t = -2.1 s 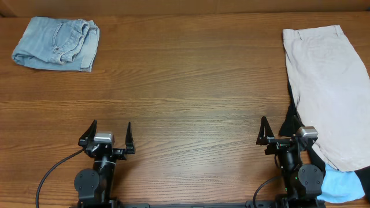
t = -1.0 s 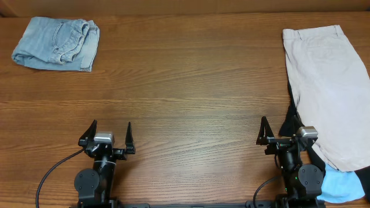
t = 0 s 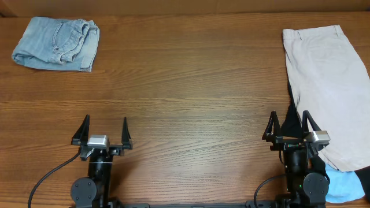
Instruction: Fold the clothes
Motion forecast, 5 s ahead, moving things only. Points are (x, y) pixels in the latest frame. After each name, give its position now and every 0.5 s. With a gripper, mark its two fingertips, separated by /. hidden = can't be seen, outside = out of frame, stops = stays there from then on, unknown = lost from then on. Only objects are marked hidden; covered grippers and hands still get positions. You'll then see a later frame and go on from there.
beige shorts: (332, 95) (332, 95) (332, 95) (332, 95) (332, 95) (332, 95) (332, 95) (332, 95) (319, 94) (301, 95) (276, 104)
black garment: (332, 110) (332, 110) (332, 110) (332, 110) (332, 110) (332, 110) (332, 110) (332, 110) (330, 109) (327, 108) (325, 108)
robot's left gripper: (89, 115)/(124, 117) (76, 100)/(114, 102) (75, 66)/(113, 68) (88, 72)/(120, 70) (103, 74)/(130, 71) (104, 71)/(131, 69) (104, 70)/(131, 68) (106, 69)/(129, 67) (107, 67)/(127, 66) (105, 66)/(126, 65) (89, 68)/(117, 65)
robot's right gripper: (273, 112)/(304, 111) (294, 110)/(332, 108) (297, 75)/(337, 77) (269, 55)/(303, 57) (278, 76)/(305, 83) (290, 91)/(312, 100) (288, 103)/(303, 110) (297, 105)/(297, 105) (299, 96)/(299, 96) (231, 86)/(231, 86) (205, 90)/(229, 87)

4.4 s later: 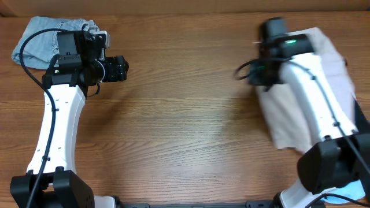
beige shorts: (306, 94) (281, 102) (256, 110) (241, 116) (241, 116) (238, 111) (215, 112) (210, 112) stops
robot's left gripper: (107, 66)/(127, 65) (90, 68)/(118, 65) (93, 67)/(121, 65) (94, 68)/(123, 65) (95, 68)/(122, 65) (64, 46)/(95, 41) (48, 44)/(81, 39) (55, 43)/(87, 40) (74, 50)/(103, 48) stops
robot's right gripper: (251, 82)/(251, 82) (196, 98)/(217, 93) (264, 57)/(286, 63) (259, 67)/(274, 70) (263, 69)/(263, 69) (211, 54)/(211, 54) (118, 110)/(130, 103) (174, 83)/(192, 82) (210, 119)/(229, 117) (221, 131)/(225, 130) (211, 134)/(211, 134)

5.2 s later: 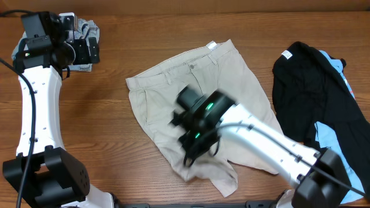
beige shorts: (209, 114) (207, 117) (207, 118) (207, 118) (201, 114) (169, 101) (153, 98) (158, 101) (160, 101) stops
robot's left gripper: (67, 50)/(97, 48) (62, 50)/(92, 47) (140, 48)/(163, 59) (190, 63)/(206, 81) (182, 68)/(199, 84) (118, 73)/(142, 72) (110, 78)/(132, 75) (118, 83)/(139, 81) stops
robot's right gripper: (187, 158)/(187, 158) (175, 158)/(190, 151) (226, 92)/(245, 98) (238, 88)/(258, 95) (238, 88)/(258, 95) (236, 85)/(255, 91) (232, 84)/(246, 89) (235, 87)/(235, 87) (232, 53)/(232, 53) (212, 56)/(235, 62) (229, 82)/(252, 90)

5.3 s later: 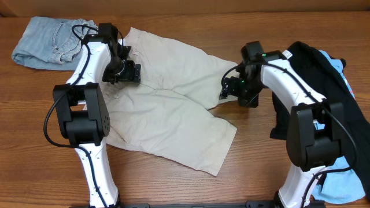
robot's right gripper: (220, 98)/(239, 104) (227, 100)/(227, 100) (228, 90)/(228, 90) (182, 71)/(184, 72) (211, 72)/(221, 75) (223, 84)/(238, 91) (220, 88)/(229, 93) (222, 91)/(222, 92) (249, 60)/(249, 60) (175, 80)/(178, 80) (199, 74)/(219, 75)

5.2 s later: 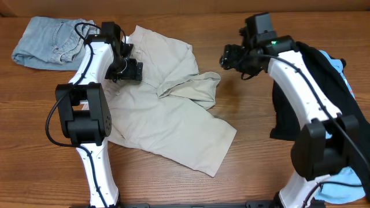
robot's left gripper: (121, 77)/(142, 78) (121, 77)/(142, 78) (121, 77)/(142, 77) (121, 76)/(142, 77) (121, 76)/(142, 77) (121, 76)/(142, 77) (121, 76)/(142, 77) (121, 76)/(142, 76) (120, 76)/(142, 76) (90, 23)/(121, 22) (72, 14)/(109, 13)
robot's right gripper: (220, 63)/(238, 68) (215, 83)/(225, 86) (225, 93)/(226, 93) (249, 107)/(253, 109) (250, 101)/(260, 103) (185, 94)/(205, 86) (188, 99)/(200, 95) (225, 68)/(226, 68) (249, 55)/(272, 63) (237, 71)/(264, 78) (216, 114)/(217, 114)

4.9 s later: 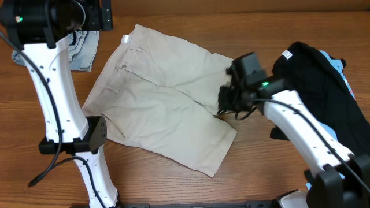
beige shorts: (165, 98) (165, 98) (165, 98) (165, 98) (179, 94) (193, 94) (193, 94) (193, 94) (193, 94) (191, 93) (187, 90)
robot's left gripper: (76, 15)/(111, 14) (75, 26)/(109, 24) (85, 36)/(116, 35) (89, 44)/(120, 43) (94, 45)/(124, 44) (117, 60)/(142, 59) (124, 76)/(146, 76) (130, 85)/(146, 85) (135, 85)/(147, 85) (143, 87)/(143, 87) (122, 71)/(122, 71)
robot's right gripper: (220, 103)/(220, 103) (215, 129)/(215, 129) (224, 131)/(225, 131) (228, 131)/(228, 131) (248, 111)/(248, 112) (258, 91)/(272, 97) (249, 82)/(266, 88) (246, 82)/(263, 87) stops

